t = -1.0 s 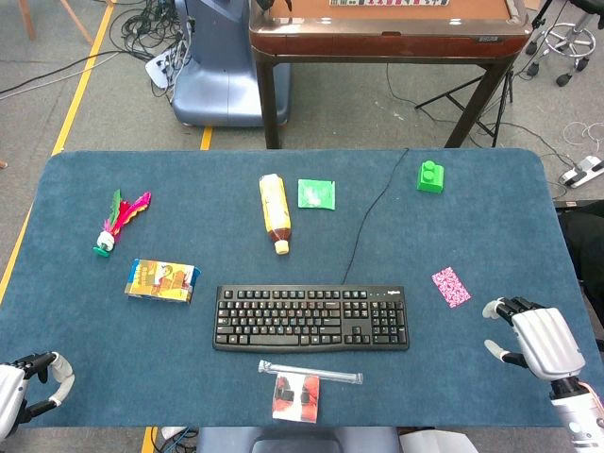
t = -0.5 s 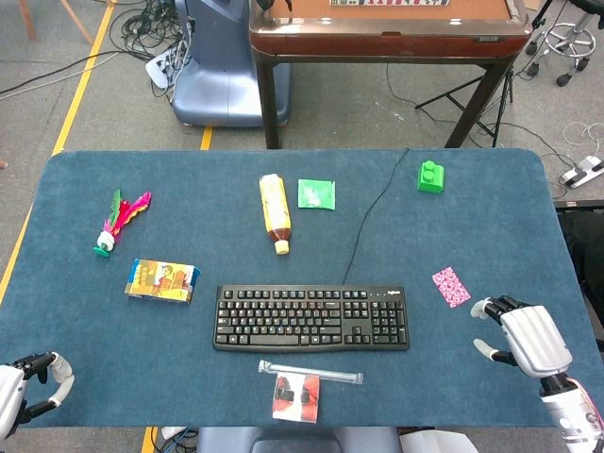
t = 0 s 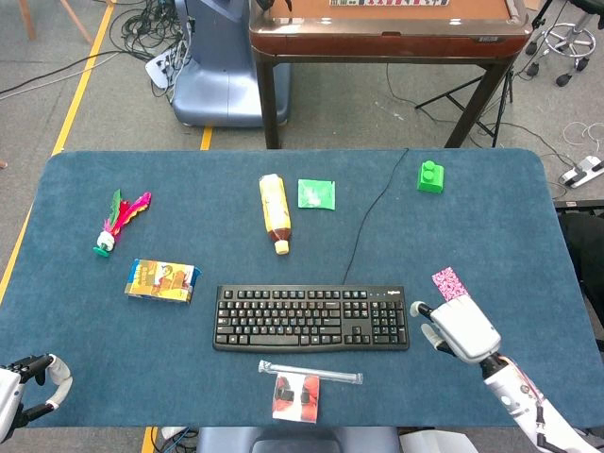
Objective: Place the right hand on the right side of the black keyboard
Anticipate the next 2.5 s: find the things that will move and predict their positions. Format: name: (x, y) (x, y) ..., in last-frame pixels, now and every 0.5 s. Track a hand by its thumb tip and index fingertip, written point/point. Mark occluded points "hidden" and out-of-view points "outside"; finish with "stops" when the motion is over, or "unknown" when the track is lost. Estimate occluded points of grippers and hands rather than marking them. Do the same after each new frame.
left robot hand: (55, 405)/(49, 404) (48, 403)/(42, 403) (45, 404)/(39, 404) stops
right robot hand: (423, 327)/(412, 315) (381, 328)/(372, 325) (374, 340)/(363, 333) (372, 344)/(363, 340) stops

